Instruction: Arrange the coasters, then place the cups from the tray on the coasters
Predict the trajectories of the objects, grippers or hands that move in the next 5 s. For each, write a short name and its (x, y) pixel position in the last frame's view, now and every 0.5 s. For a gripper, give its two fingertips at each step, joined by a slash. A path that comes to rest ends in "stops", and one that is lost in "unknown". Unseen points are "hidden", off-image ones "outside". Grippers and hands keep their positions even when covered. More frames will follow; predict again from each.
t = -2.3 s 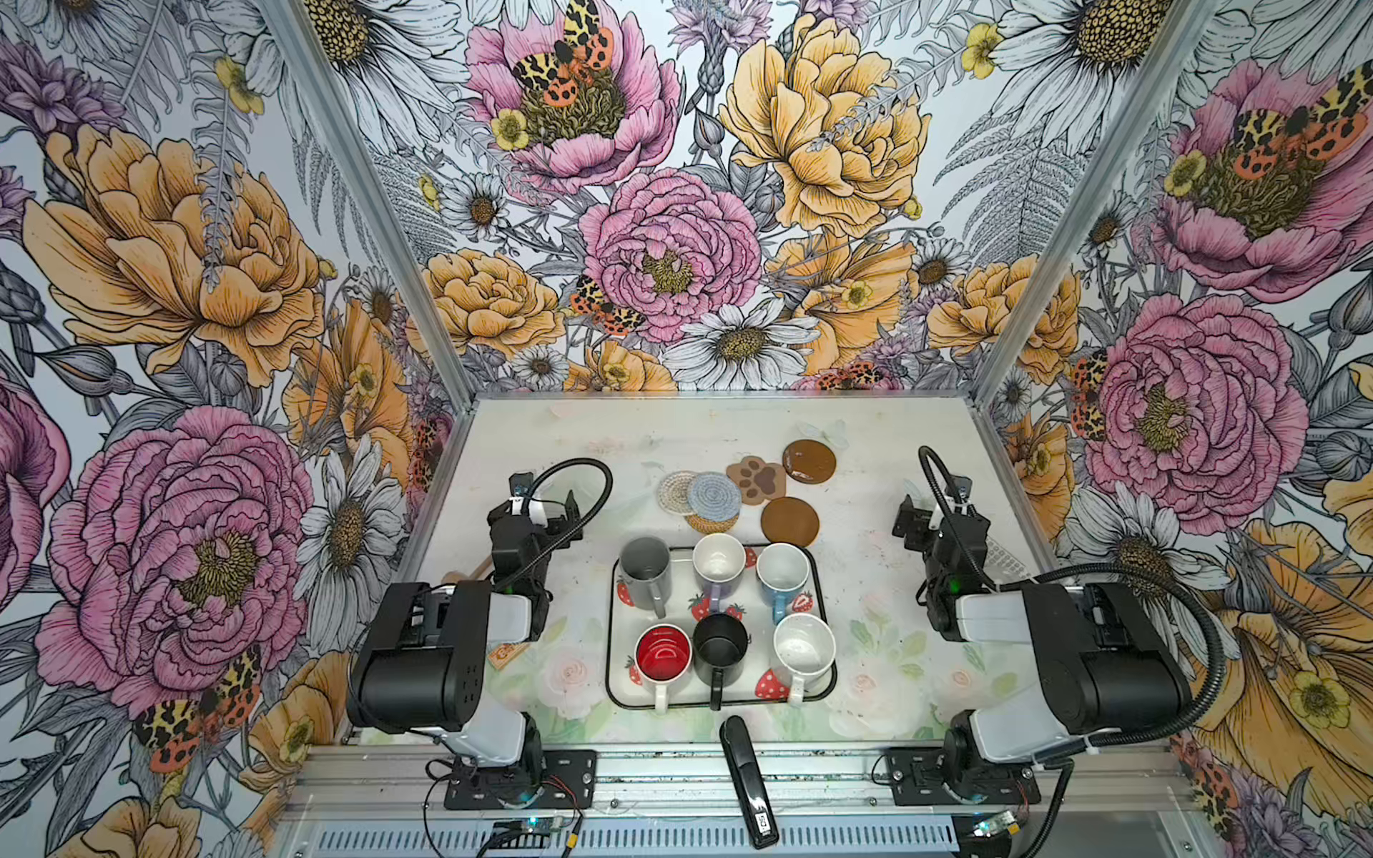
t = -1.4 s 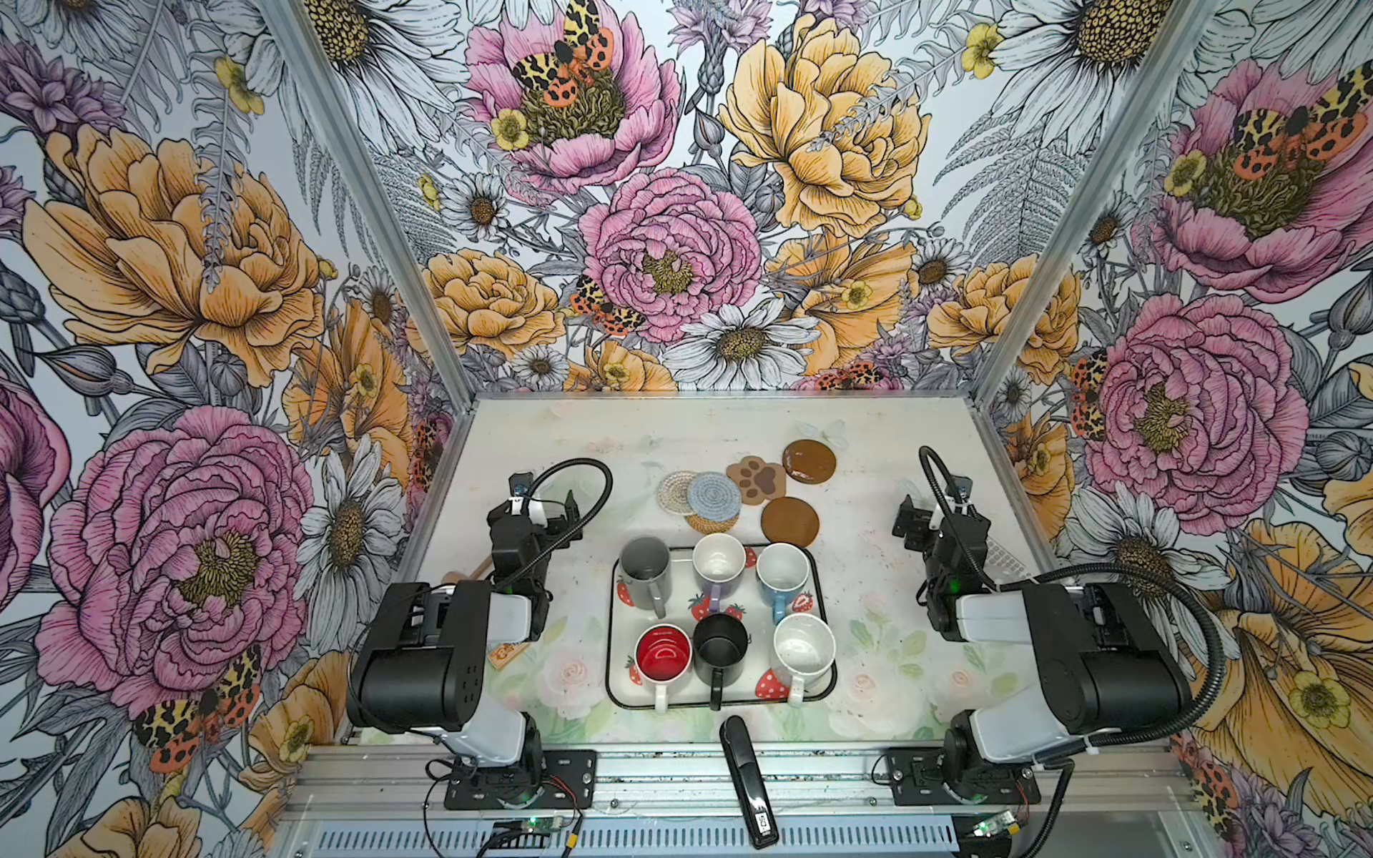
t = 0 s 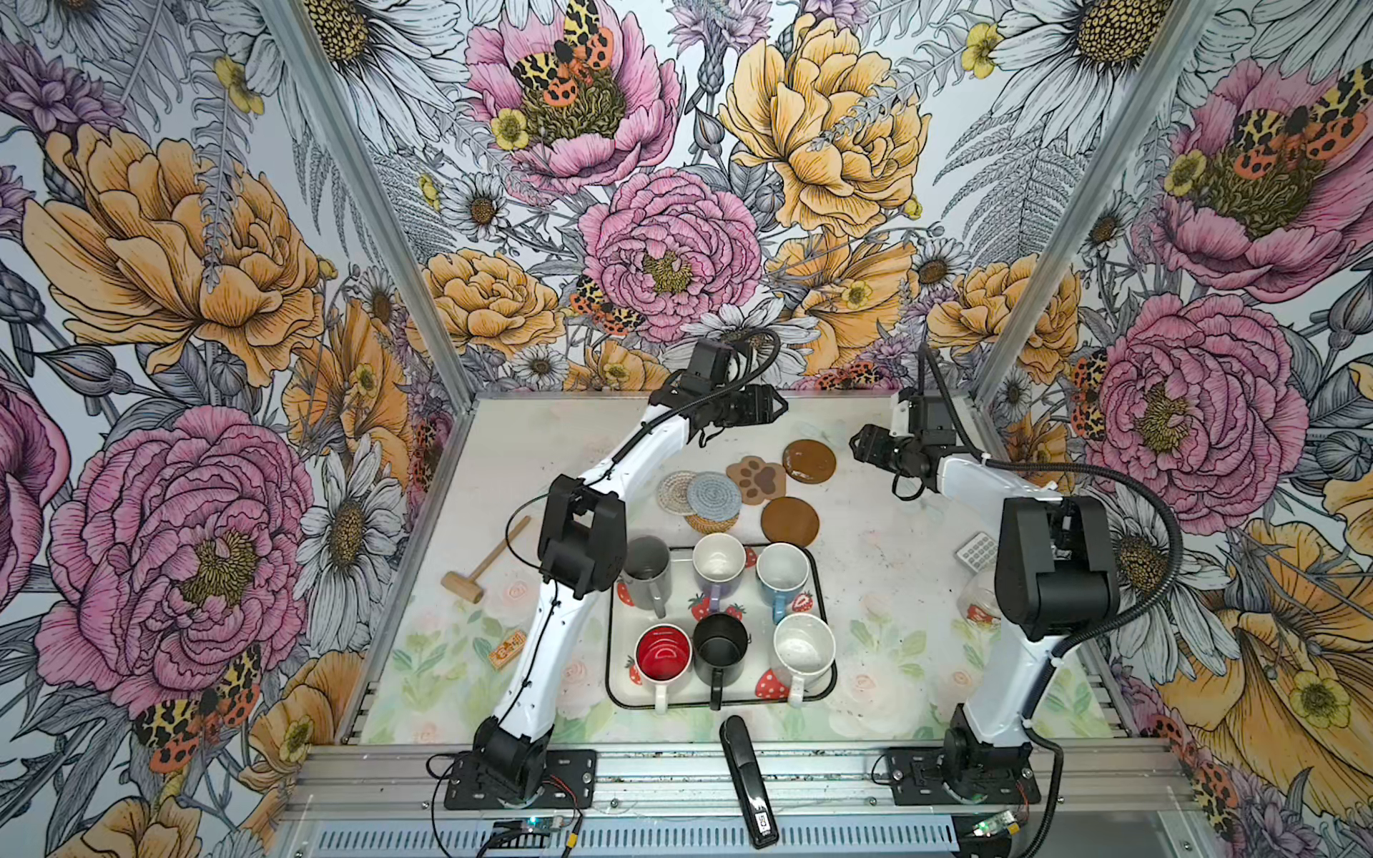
dark brown scuffed round coaster: (809, 461) (809, 461) (809, 461) (810, 463) (825, 472) (844, 485) (858, 495) stops
robot's left gripper: (757, 408)/(786, 405) (765, 436)/(793, 428) (772, 448)/(798, 438) (782, 443)/(805, 431) (805, 457)/(826, 447) (821, 471)/(842, 462) (837, 483)/(858, 475) (838, 485)/(859, 476) (835, 481)/(857, 473) (797, 431)/(822, 424) (743, 496)/(772, 497)
robot's right gripper: (852, 441)/(881, 451) (835, 444)/(858, 457) (829, 447)/(850, 460) (830, 451)/(849, 465) (837, 455)/(855, 470) (853, 468)/(872, 484) (873, 476)/(891, 494) (878, 480)/(896, 497) (885, 468)/(903, 486) (882, 451)/(902, 468) (831, 488)/(853, 501)

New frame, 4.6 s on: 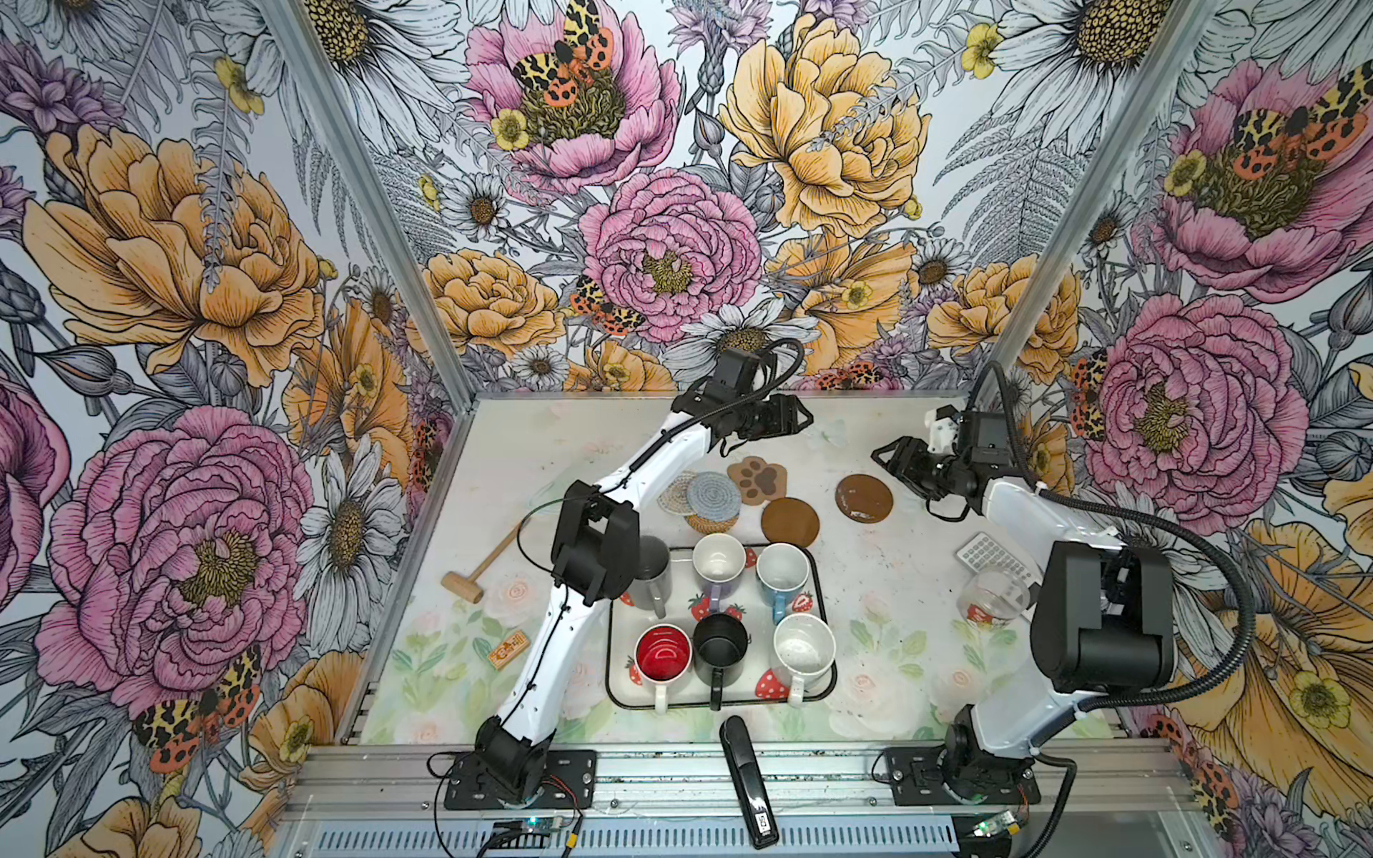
plain brown round coaster: (789, 521) (789, 521) (789, 521) (789, 521) (791, 521) (795, 517) (802, 508) (811, 499) (818, 496) stops
robot's left gripper: (786, 425)/(814, 421) (738, 506)/(767, 507) (741, 515)/(769, 517) (748, 515)/(775, 516) (765, 520)/(787, 520) (770, 512)/(790, 511) (780, 501)/(800, 499) (789, 492)/(809, 490) (795, 490)/(815, 488) stops
robot's right gripper: (872, 454)/(892, 470) (823, 493)/(845, 506) (811, 512)/(836, 525) (807, 517)/(831, 531) (803, 519)/(820, 530) (806, 518)/(821, 527) (815, 508)/(829, 518) (825, 499)/(839, 509) (831, 490)/(847, 503) (832, 487)/(853, 505) (832, 488)/(857, 509)

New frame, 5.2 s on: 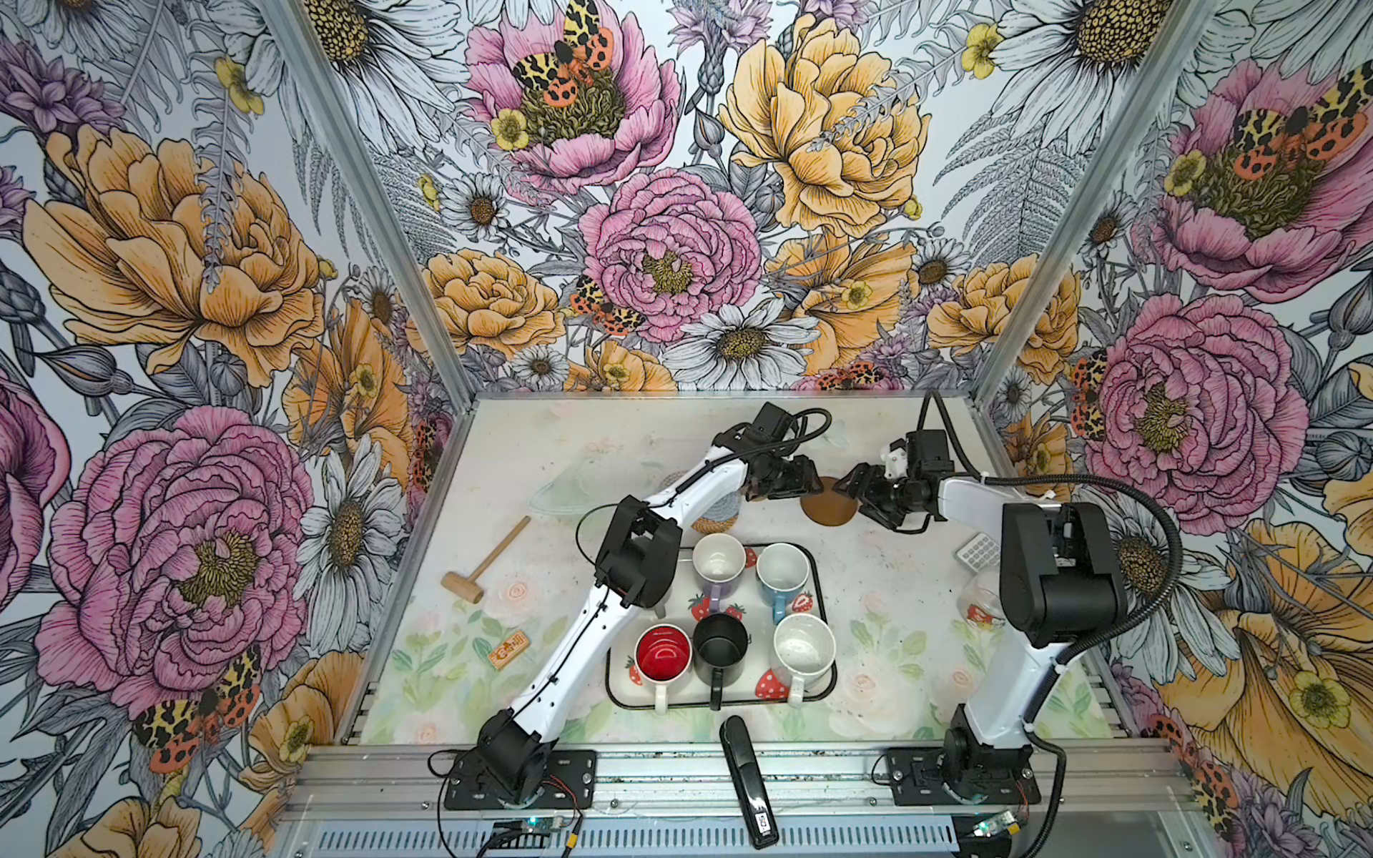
robot's left gripper: (803, 493)/(824, 490) (788, 498)/(811, 495) (779, 484)/(803, 481) (763, 473)/(786, 471) (729, 441)/(752, 438) (729, 455)/(751, 451) (744, 462)/(766, 459) (746, 469)/(768, 467) (729, 429)/(753, 425) (668, 440)/(693, 435) (674, 474)/(696, 470)
robot's right gripper: (833, 488)/(859, 509) (838, 511)/(856, 526) (825, 523)/(840, 533) (821, 510)/(835, 520) (827, 486)/(841, 496) (831, 473)/(845, 485) (831, 476)/(846, 487) (831, 480)/(846, 491) (828, 480)/(843, 491) (776, 472)/(791, 482) (741, 486)/(757, 496)

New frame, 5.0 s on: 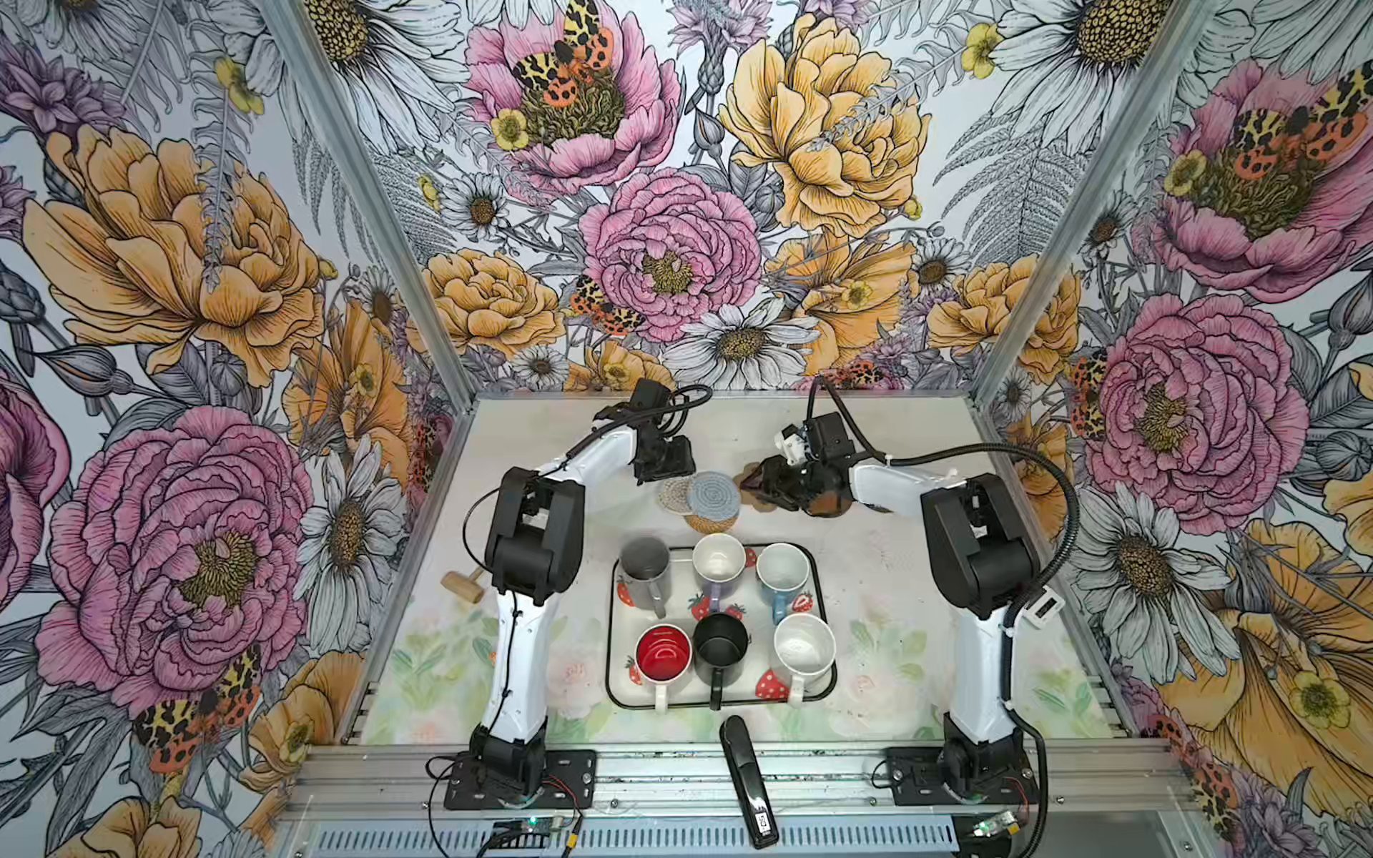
blue-grey woven coaster: (712, 495) (713, 495) (715, 496) (716, 496) (703, 485) (652, 474) (611, 469) (606, 485) stops
robot's left gripper: (673, 473)/(695, 469) (689, 486)/(709, 481) (695, 487)/(705, 484) (699, 488)/(700, 487) (692, 462)/(693, 462) (617, 460)/(618, 460) (584, 463)/(585, 462) (575, 483)/(584, 473) (562, 466)/(580, 450) (646, 462)/(662, 453) (687, 480)/(695, 476)
robot's right gripper: (742, 485)/(758, 496) (735, 490)/(750, 500) (729, 493)/(739, 500) (732, 496)/(736, 499) (721, 488)/(739, 500) (723, 484)/(741, 496) (723, 481)/(741, 493) (724, 482)/(742, 494) (725, 482)/(740, 492) (718, 475)/(731, 484) (720, 483)/(726, 487)

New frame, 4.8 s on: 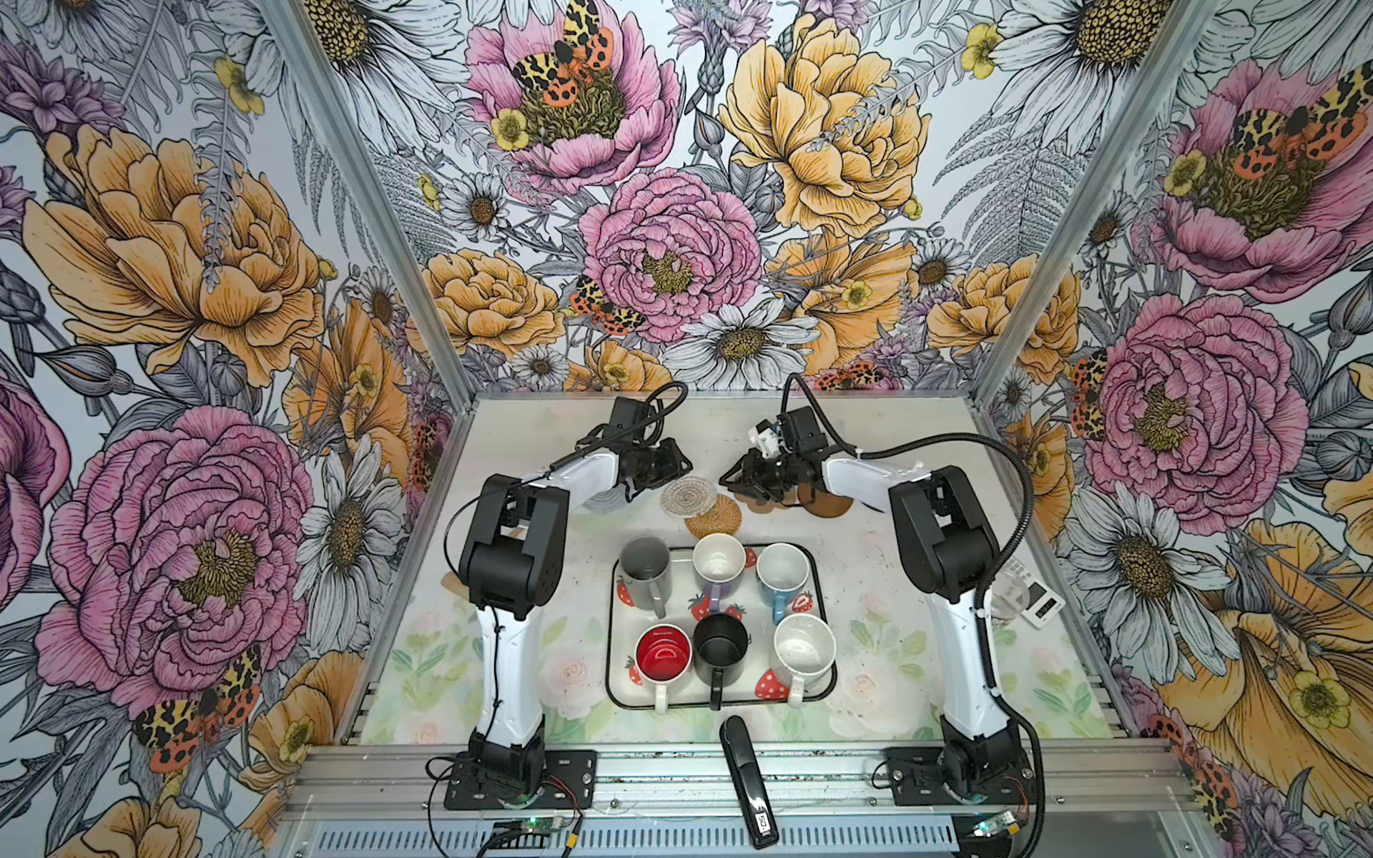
cream woven coaster: (689, 495) (691, 495) (689, 495) (679, 495) (667, 490) (655, 483) stops
robot's left gripper: (680, 472)/(691, 466) (687, 487)/(692, 485) (682, 486)/(682, 486) (670, 486)/(670, 486) (646, 481)/(647, 480) (635, 476)/(635, 476) (648, 475)/(648, 475) (657, 442)/(657, 442) (665, 467)/(665, 467) stops
robot's right gripper: (719, 482)/(728, 488) (720, 488)/(721, 489) (718, 500)/(719, 501) (719, 500)/(719, 501) (719, 500)/(720, 500) (714, 493)/(715, 493) (709, 483)/(710, 484) (713, 491)/(713, 491) (713, 510)/(714, 510) (706, 505)/(707, 505) (703, 496)/(704, 496)

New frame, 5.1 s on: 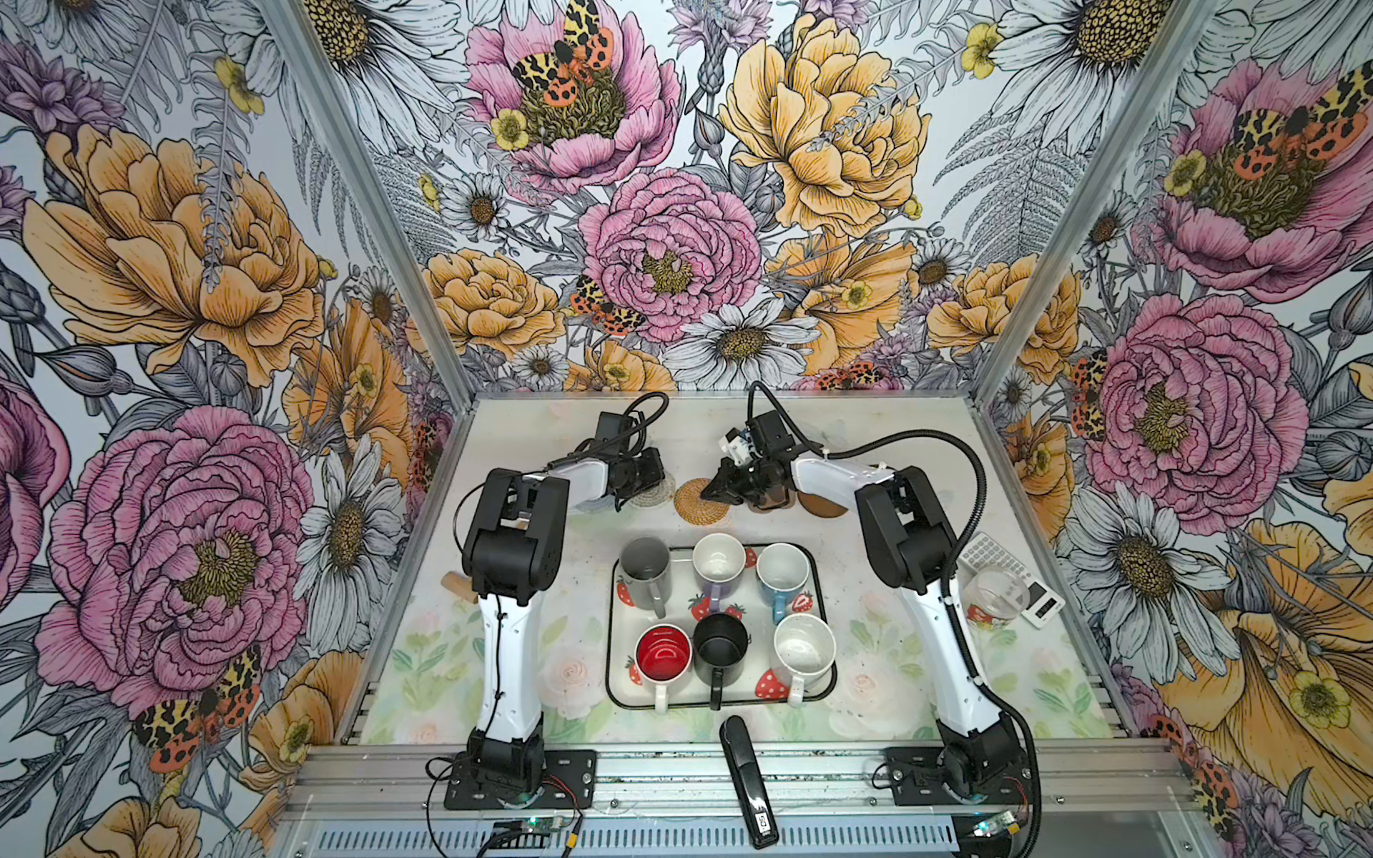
robot's left gripper: (664, 476)/(665, 476) (667, 477)/(668, 477) (674, 480)/(674, 480) (676, 456)/(677, 456) (621, 420)/(622, 420) (594, 484)/(594, 484) (597, 486)/(597, 486) (600, 482)/(601, 482) (600, 474)/(600, 474) (603, 420)/(603, 420) (611, 426)/(612, 426)
robot's right gripper: (704, 495)/(705, 495) (708, 486)/(709, 487) (709, 484)/(710, 485) (707, 479)/(714, 483) (726, 442)/(737, 448) (770, 464)/(782, 471) (782, 460)/(794, 468) (785, 468)/(797, 476) (811, 457)/(824, 467) (873, 415)/(880, 422) (873, 422)/(878, 428)

